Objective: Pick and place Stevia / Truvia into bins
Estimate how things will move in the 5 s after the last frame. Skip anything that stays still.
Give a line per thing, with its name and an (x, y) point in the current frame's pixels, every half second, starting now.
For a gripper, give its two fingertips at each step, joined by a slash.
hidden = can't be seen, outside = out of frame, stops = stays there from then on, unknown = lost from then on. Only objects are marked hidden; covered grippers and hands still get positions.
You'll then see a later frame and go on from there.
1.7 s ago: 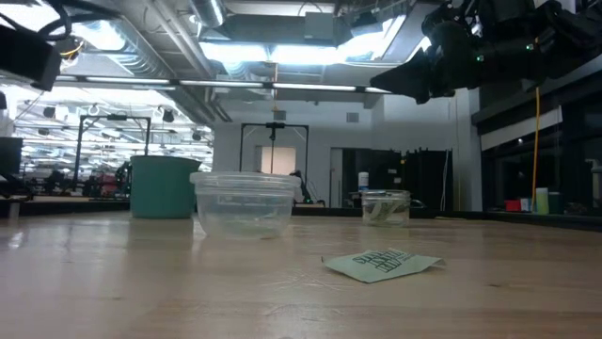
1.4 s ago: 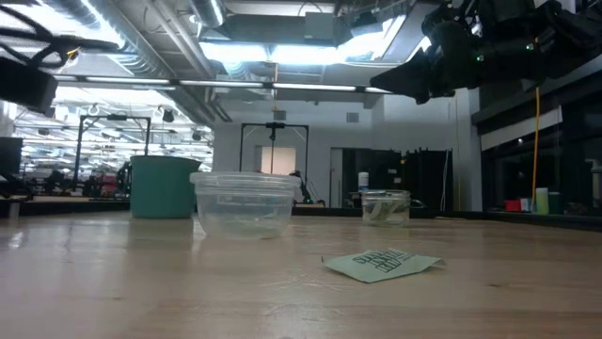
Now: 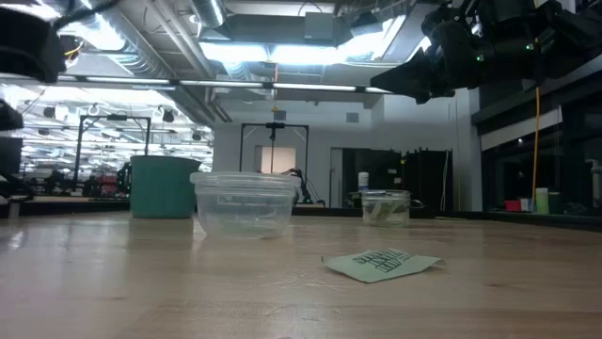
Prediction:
green sweetener packet: hidden (35, 114) (120, 107) (203, 114) (241, 131) (257, 160) (247, 204) (243, 222) stops
robot's left gripper: outside (15, 112)/(15, 112) (108, 121)/(108, 121) (189, 129)/(189, 129) (229, 137)/(229, 137) (241, 164)/(241, 164) (240, 189)/(239, 189) (243, 166)/(236, 165) (237, 94)/(236, 94) (230, 114)/(230, 114) (240, 136)/(240, 136)
robot's right gripper: (369, 85)/(369, 86) (369, 85)/(369, 86) (369, 85)/(369, 86) (369, 89)/(369, 90) (369, 92)/(369, 92) (371, 103)/(371, 103) (371, 104)/(371, 105) (373, 110)/(373, 111) (373, 111)/(373, 111) (388, 141)/(388, 141) (393, 152)/(394, 152)

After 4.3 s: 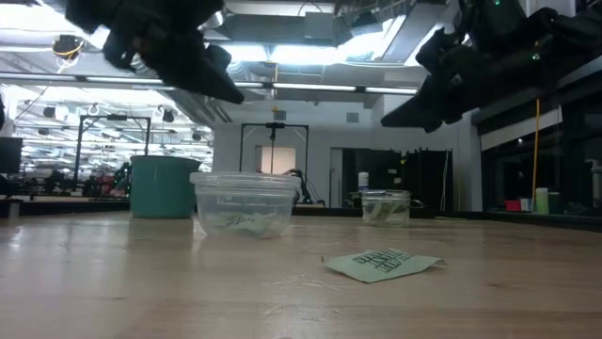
robot's left gripper: (241, 99)/(241, 99) (233, 135)/(233, 135) (246, 130)/(246, 130) (247, 129)/(247, 129) (243, 135)/(243, 135) (248, 127)/(248, 127) stops
robot's right gripper: (381, 126)/(381, 126) (390, 149)/(391, 149) (403, 162)/(404, 162) (425, 157)/(426, 157) (435, 163)/(441, 164) (442, 173)/(455, 174) (433, 195)/(445, 194) (436, 214)/(448, 212) (432, 215)/(444, 214) (436, 226)/(449, 225) (441, 226)/(442, 226)

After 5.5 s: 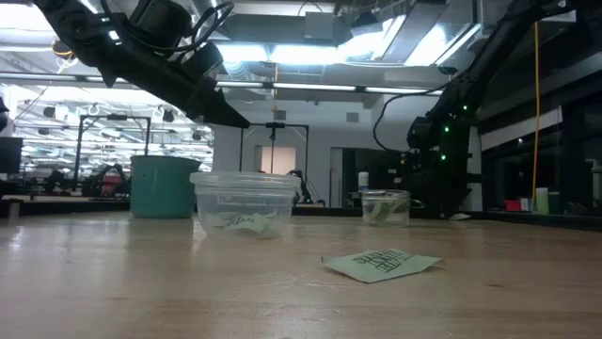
cream sweetener packet: (455, 217) (433, 187) (404, 142) (391, 112) (393, 87) (392, 109) (389, 142) (386, 176) (386, 191) (387, 201) (387, 204)
robot's right gripper: (447, 220)/(447, 220) (425, 199)/(425, 199) (396, 142)/(396, 142) (387, 106)/(387, 106) (397, 84)/(397, 84) (385, 92)/(385, 92) (381, 140)/(381, 140) (382, 176)/(382, 176) (383, 198)/(383, 198) stops

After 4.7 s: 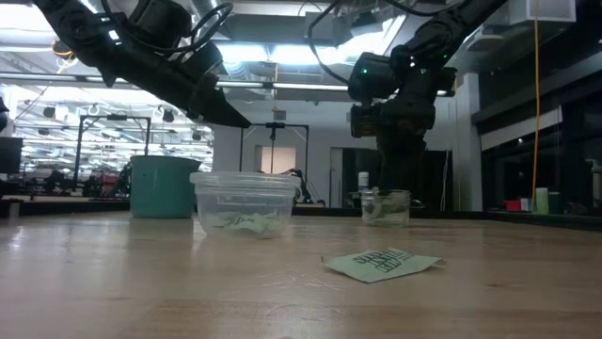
robot's left gripper: (249, 125)/(249, 125) (249, 125)/(249, 125) (249, 125)/(249, 125) (249, 125)/(249, 125) (248, 125)/(249, 125) (246, 126)/(248, 126) (241, 135)/(246, 132) (261, 139)/(267, 137) (273, 167)/(282, 166) (267, 170)/(276, 168) (266, 180)/(275, 179)
robot's right gripper: (381, 198)/(381, 199) (382, 199)/(382, 202) (384, 190)/(383, 195) (377, 146)/(376, 148) (373, 112)/(373, 112) (385, 127)/(385, 127) stops

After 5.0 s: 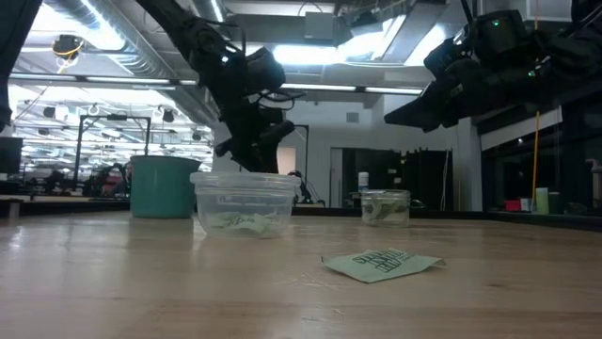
green sweetener packet: hidden hidden hidden hidden (277, 170) (263, 107) (250, 46) (249, 34) (273, 119) (266, 154) (259, 188)
robot's left gripper: (266, 180)/(275, 179) (265, 211)/(275, 211) (266, 216)/(275, 217) (272, 217)/(273, 217) (272, 170)/(272, 170) (260, 98)/(260, 98) (245, 48)/(245, 48) (244, 15)/(244, 14) (263, 134)/(262, 133) (260, 174)/(259, 174) (262, 174)/(258, 175)
robot's right gripper: (384, 122)/(384, 122) (384, 122)/(384, 122) (384, 122)/(384, 122) (384, 122)/(384, 122) (384, 122)/(384, 122) (384, 122)/(384, 122) (385, 121)/(385, 122) (389, 123)/(389, 123) (393, 118)/(393, 118) (399, 117)/(399, 118) (402, 123)/(401, 123)

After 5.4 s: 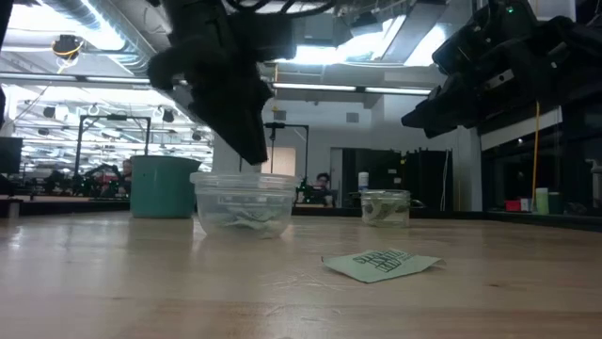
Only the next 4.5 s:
robot's left gripper: (262, 162)/(256, 163) (224, 135)/(224, 135) (220, 94)/(220, 94) (216, 100)/(215, 100) (219, 94)/(219, 93) stops
robot's right gripper: (403, 125)/(402, 125) (403, 126)/(403, 126) (403, 110)/(403, 111) (422, 79)/(422, 79) (506, 96)/(505, 97) outside outside outside outside outside

